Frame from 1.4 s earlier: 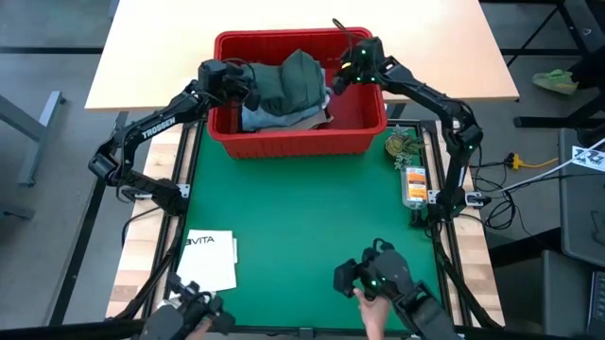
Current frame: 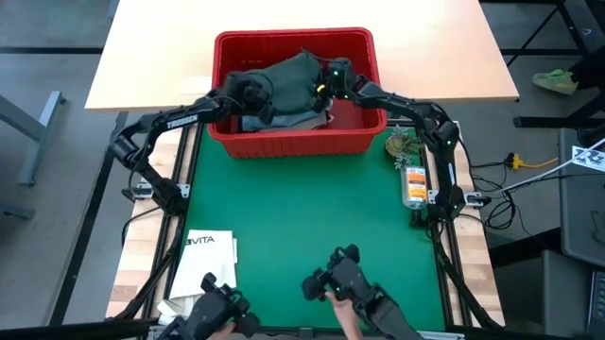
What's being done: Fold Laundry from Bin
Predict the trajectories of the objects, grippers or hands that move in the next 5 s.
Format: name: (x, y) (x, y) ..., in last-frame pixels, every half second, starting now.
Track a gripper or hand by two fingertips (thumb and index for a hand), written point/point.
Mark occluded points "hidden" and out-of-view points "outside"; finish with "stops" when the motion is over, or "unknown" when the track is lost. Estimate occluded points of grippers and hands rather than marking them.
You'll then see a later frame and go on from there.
left gripper: (249, 109)/(248, 105) (243, 107)/(242, 97) (245, 101)/(244, 89) (255, 100)/(253, 92) (256, 97)/(254, 90) (247, 93)/(245, 85) (236, 115)/(235, 110) (237, 148)/(237, 146) (237, 168)/(237, 166) (236, 174)/(236, 172) (236, 178)/(236, 175)
right gripper: (313, 102)/(315, 90) (319, 102)/(320, 89) (317, 93)/(318, 80) (310, 94)/(312, 80) (310, 93)/(312, 79) (319, 81)/(322, 69) (352, 97)/(353, 90) (376, 142)/(376, 140) (379, 179)/(379, 177) (379, 186)/(379, 184) (380, 189)/(380, 188)
hand on the left: (234, 324)/(220, 315) (228, 321)/(215, 312) (227, 314)/(213, 306) (234, 300)/(218, 293) (233, 299)/(217, 292) outside outside outside outside outside outside
hand on the right: (327, 293)/(344, 287) (336, 290)/(353, 285) (331, 287)/(348, 282) (325, 281)/(342, 276) (326, 283)/(343, 278) outside outside outside outside outside outside

